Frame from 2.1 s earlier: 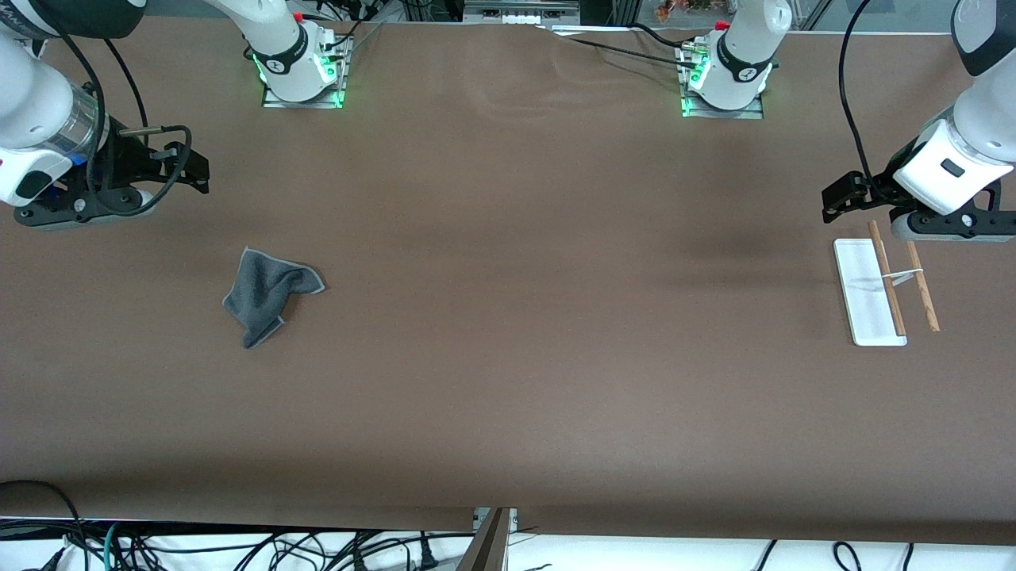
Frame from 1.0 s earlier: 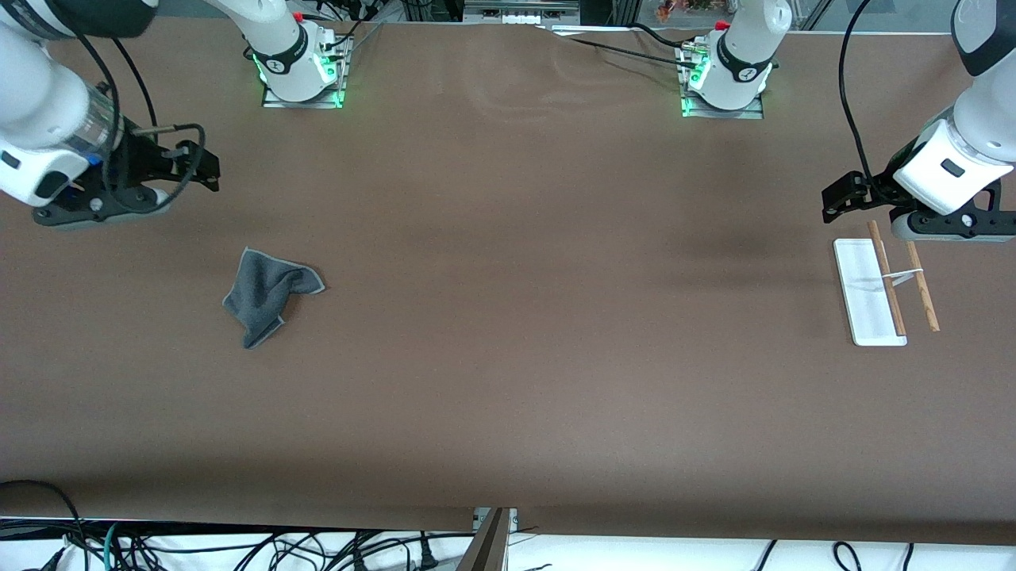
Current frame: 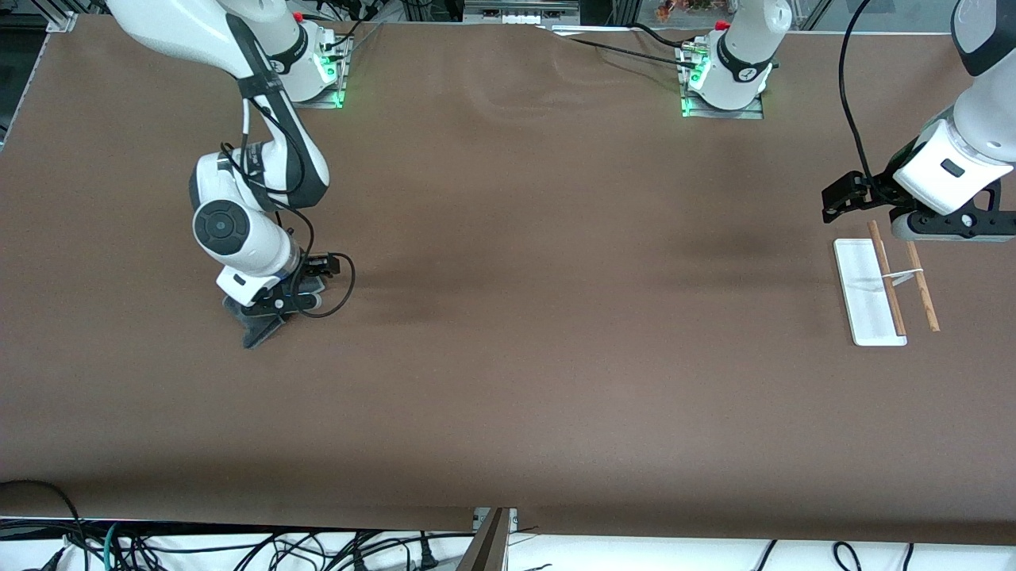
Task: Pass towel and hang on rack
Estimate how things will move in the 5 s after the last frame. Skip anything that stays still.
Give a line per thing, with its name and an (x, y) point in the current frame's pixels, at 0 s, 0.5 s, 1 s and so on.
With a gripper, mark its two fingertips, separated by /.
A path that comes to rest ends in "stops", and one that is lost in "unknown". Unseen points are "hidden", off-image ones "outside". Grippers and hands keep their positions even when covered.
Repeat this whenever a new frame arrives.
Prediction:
grey and pink towel: (267, 292) (267, 292) (267, 292) (267, 293) (267, 293) (267, 295) (273, 302) (321, 293) (397, 251) (469, 207) (527, 180)
robot's right gripper: (283, 277)/(326, 272) (294, 282)/(333, 278) (300, 283)/(335, 280) (301, 286)/(333, 283) (303, 288)/(330, 286) (315, 288)/(318, 288) (311, 285)/(312, 285) (307, 259)/(308, 259) (366, 203)/(367, 203) (455, 159)/(456, 159) (526, 127)/(527, 127)

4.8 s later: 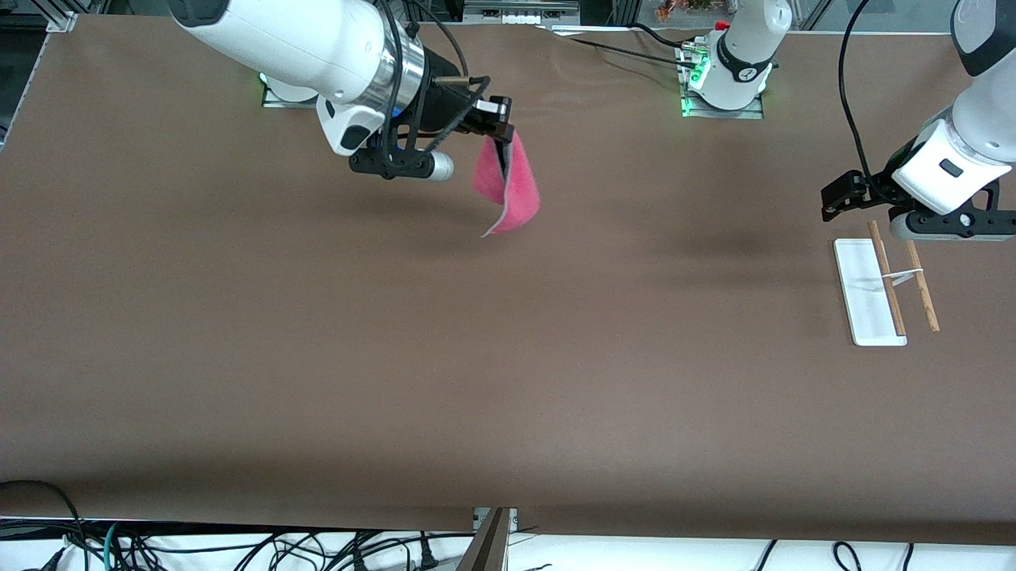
grey and pink towel: (508, 186) (569, 169) (605, 167) (595, 172) (594, 174) (595, 172) (595, 174) (595, 174) (595, 174) (603, 198) (649, 225)
robot's left gripper: (822, 215)/(882, 216) (822, 214)/(881, 215) (757, 199)/(808, 210) (711, 160)/(746, 194) (673, 164)/(678, 217) (646, 185)/(635, 237) (624, 185)/(614, 222) (602, 194)/(599, 206) (603, 201)/(602, 202) (609, 203)/(609, 204) (643, 210)/(643, 211)
robot's right gripper: (508, 135)/(509, 135) (580, 108)/(581, 109) (609, 116)/(610, 116) (610, 116)/(611, 116) (610, 117)/(611, 117) (610, 118)/(611, 118) (610, 119)/(611, 119) (610, 120)/(610, 120) (609, 121)/(611, 121) (584, 138)/(599, 143) (541, 146)/(580, 160)

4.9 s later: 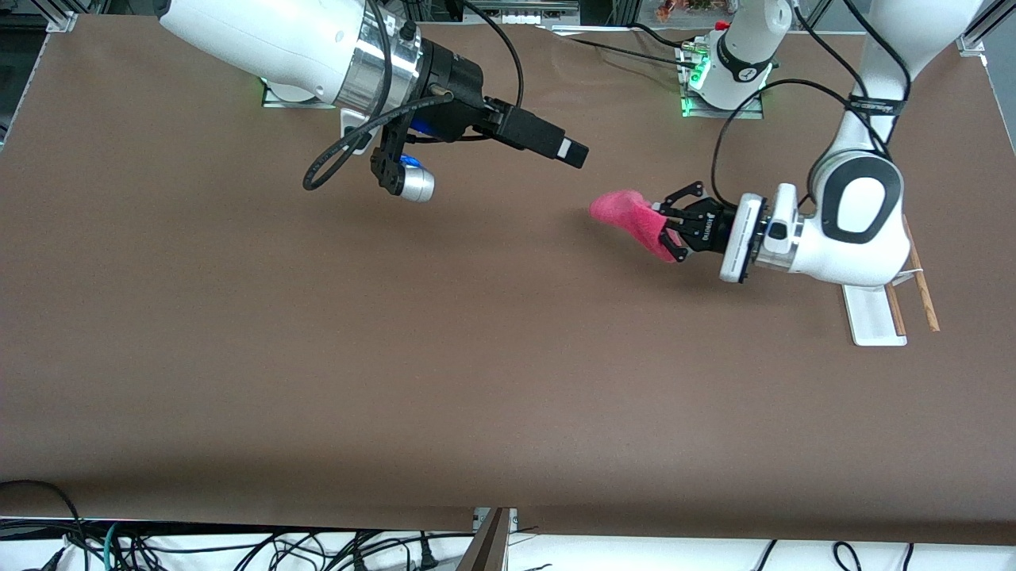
grey and pink towel: (637, 220) (709, 247) (798, 245) (872, 247) (895, 260) (898, 264) (890, 267) stops
robot's left gripper: (632, 210)/(632, 211) (733, 206)/(733, 207) (857, 203)/(857, 204) (917, 213)/(917, 214) (964, 236)/(964, 237) (968, 254)/(968, 255) (969, 254)/(972, 261) (970, 244)/(987, 278) outside (968, 227)/(1014, 267) (868, 232)/(922, 267)
robot's right gripper: (547, 145)/(584, 159) (435, 173)/(479, 173) (265, 189)/(323, 179) (166, 192)/(233, 182) (129, 197)/(194, 193) (127, 199)/(193, 195) (144, 211)/(207, 208) stops

